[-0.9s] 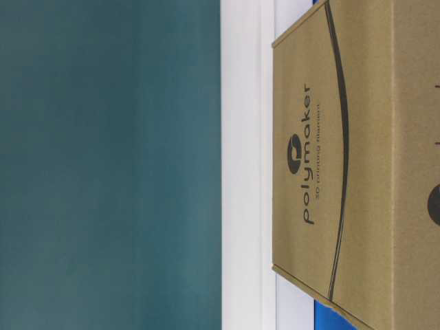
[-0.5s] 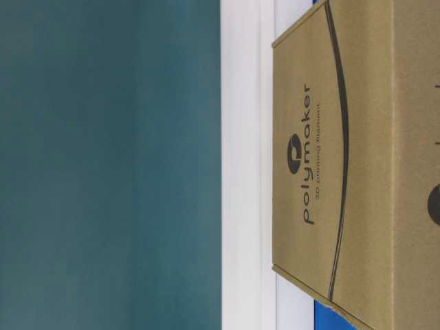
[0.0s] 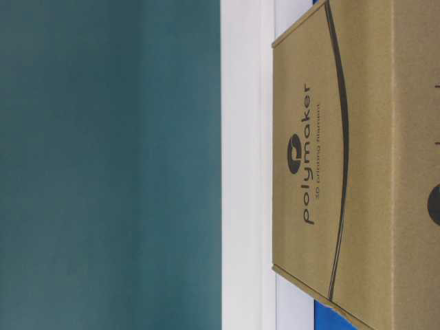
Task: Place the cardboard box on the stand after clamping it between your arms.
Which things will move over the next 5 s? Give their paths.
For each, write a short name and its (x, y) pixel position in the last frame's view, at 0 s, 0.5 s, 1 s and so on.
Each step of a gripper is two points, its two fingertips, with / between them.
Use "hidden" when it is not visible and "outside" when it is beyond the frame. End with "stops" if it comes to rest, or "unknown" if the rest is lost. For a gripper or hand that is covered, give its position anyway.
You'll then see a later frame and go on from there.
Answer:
brown cardboard box: (368, 158) (368, 158) (368, 158) (368, 158) (366, 158) (362, 157) (358, 157) (251, 151) (197, 151) (201, 148) (210, 146)
left gripper: outside outside outside outside outside outside (323, 285)/(347, 300) (223, 283)/(236, 302) (183, 283)/(190, 302) (189, 276)/(199, 291) (203, 271)/(217, 285)
right gripper: outside outside outside outside outside outside (333, 24)/(354, 8) (223, 18)/(235, 2) (177, 19)/(186, 4) (187, 32)/(196, 18) (197, 50)/(206, 35)

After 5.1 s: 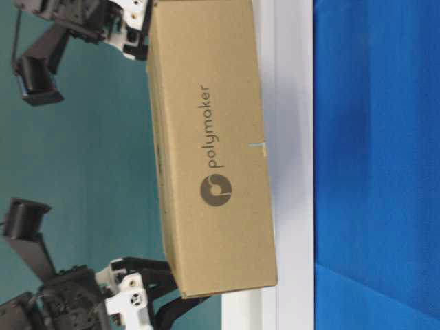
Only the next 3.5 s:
brown cardboard box: (212, 145) (201, 151) (189, 149) (202, 155) (213, 158) (214, 153) (219, 157) (220, 159)
left gripper: (206, 270)/(221, 283) (198, 257)/(209, 268) (177, 242)/(184, 250) (186, 246)/(192, 254) (198, 249)/(205, 257) (199, 246)/(205, 253) (196, 259)/(205, 263) (155, 289)/(173, 293)
right gripper: (199, 54)/(209, 39) (199, 64)/(210, 46) (200, 67)/(208, 51) (213, 74)/(224, 55) (219, 78)/(228, 60) (218, 74)/(227, 56) (216, 66)/(227, 55) (176, 41)/(184, 33)

